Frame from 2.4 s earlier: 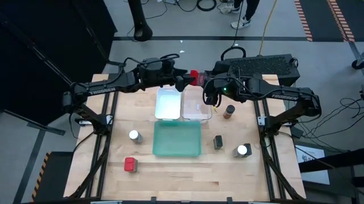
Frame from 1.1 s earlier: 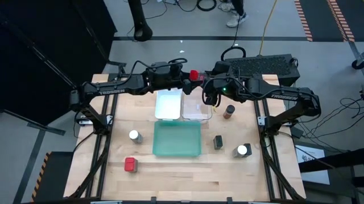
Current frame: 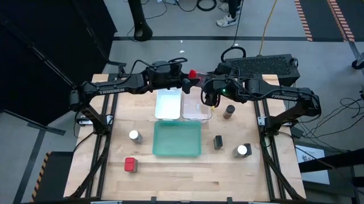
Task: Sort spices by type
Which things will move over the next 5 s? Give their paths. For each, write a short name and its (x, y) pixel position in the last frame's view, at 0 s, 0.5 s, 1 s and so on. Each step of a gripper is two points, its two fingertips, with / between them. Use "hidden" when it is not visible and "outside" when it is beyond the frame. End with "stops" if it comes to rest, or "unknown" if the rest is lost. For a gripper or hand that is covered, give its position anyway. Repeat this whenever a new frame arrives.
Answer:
red-lidded spice container: (196, 78) (184, 83) (168, 96) (163, 117) (166, 131) stops
robot's left gripper: (195, 76)/(199, 79) (185, 79)/(190, 83) (156, 93)/(164, 95) (161, 117)/(165, 122) (166, 128)/(165, 137) stops
robot's right gripper: (203, 87)/(208, 73) (207, 84)/(214, 71) stops

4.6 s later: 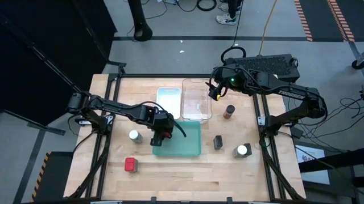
brown spice jar with black cap: (229, 112) (229, 112) (229, 112) (229, 112) (229, 112) (229, 112) (229, 112) (229, 112) (229, 112) (229, 112) (228, 103)
robot's left gripper: (167, 129)/(165, 137) (167, 128)/(165, 137) (166, 125)/(164, 136) (163, 120)/(161, 131) (160, 93)/(163, 104) (150, 65)/(157, 76) (144, 57)/(152, 67) (144, 57)/(152, 67) (144, 57)/(152, 67) (144, 57)/(152, 67) (153, 65)/(160, 74)
robot's right gripper: (206, 82)/(213, 70) (206, 82)/(213, 70) (206, 82)/(213, 70) (206, 82)/(214, 70) (206, 79)/(216, 70) (208, 84)/(217, 79) (228, 101)/(240, 99) (225, 106)/(237, 104) (224, 110)/(236, 109) (226, 110)/(233, 109) (231, 104)/(237, 102)

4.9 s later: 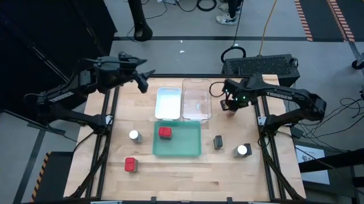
brown spice jar with black cap: (232, 109) (213, 80) (199, 85) (196, 88) (197, 90) (198, 91) (198, 90) (199, 89) (199, 89) (199, 89) (201, 86)
robot's left gripper: (148, 61)/(156, 71) (180, 79)/(183, 90) (191, 81)/(194, 93) (191, 85)/(194, 96) (193, 92)/(195, 99) (197, 91)/(199, 99) (203, 94)/(202, 101) (203, 92)/(203, 99) (204, 92)/(203, 100) (203, 93)/(202, 101) (198, 92)/(199, 102)
robot's right gripper: (230, 108)/(236, 107) (215, 76)/(221, 74) (200, 85)/(204, 82) (196, 89)/(201, 86) (195, 90)/(199, 86) (196, 85)/(202, 77) (206, 89)/(208, 74) (198, 91)/(201, 77) (193, 92)/(195, 84) (194, 91)/(195, 85) (196, 87)/(198, 81)

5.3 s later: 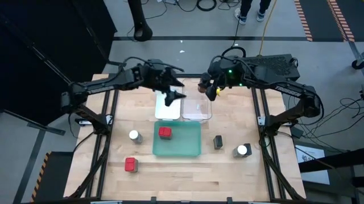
brown spice jar with black cap: (204, 84) (198, 88) (198, 95) (195, 96) (193, 95) stops
robot's left gripper: (184, 86)/(186, 96) (168, 69)/(173, 79) (165, 66)/(171, 76) (165, 65)/(171, 75) stops
robot's right gripper: (199, 83)/(202, 77) (193, 86)/(197, 82) (194, 93)/(198, 89) (189, 95)/(192, 91) (187, 93)/(191, 89) (186, 90)/(190, 87) (189, 91)/(194, 88) (188, 92)/(193, 89) stops

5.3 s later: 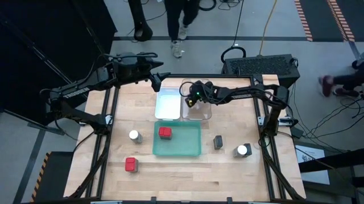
spice jar with white cap: (136, 137) (136, 137) (136, 137) (136, 137) (136, 137) (136, 137) (136, 137) (136, 137) (140, 120) (159, 103) (163, 101)
robot's left gripper: (163, 63)/(170, 73) (163, 64)/(170, 73) (161, 73)/(168, 81) (145, 111)/(153, 116) (129, 126)/(140, 129) (128, 133)/(140, 135) (130, 133)/(141, 135) (130, 135)/(138, 137) (134, 125)/(141, 128) (153, 97)/(159, 101) (159, 95)/(159, 103)
robot's right gripper: (188, 94)/(195, 90) (193, 95)/(200, 90) (204, 94)/(211, 88) (211, 90)/(217, 86) (206, 88)/(212, 83) stops

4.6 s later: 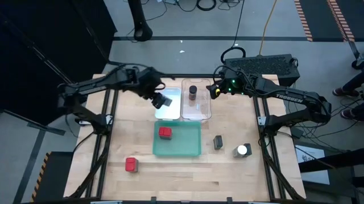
spice jar with white cap: (164, 100) (163, 101) (163, 103) (164, 105) stops
robot's left gripper: (157, 95)/(162, 100) (160, 95)/(160, 103) (163, 97)/(162, 105) (165, 101)/(164, 108) (164, 101)/(163, 108) (164, 103)/(162, 110) (164, 102)/(163, 110) (161, 95)/(160, 104) (163, 96)/(161, 104) (163, 95)/(163, 103) (160, 94)/(160, 94)

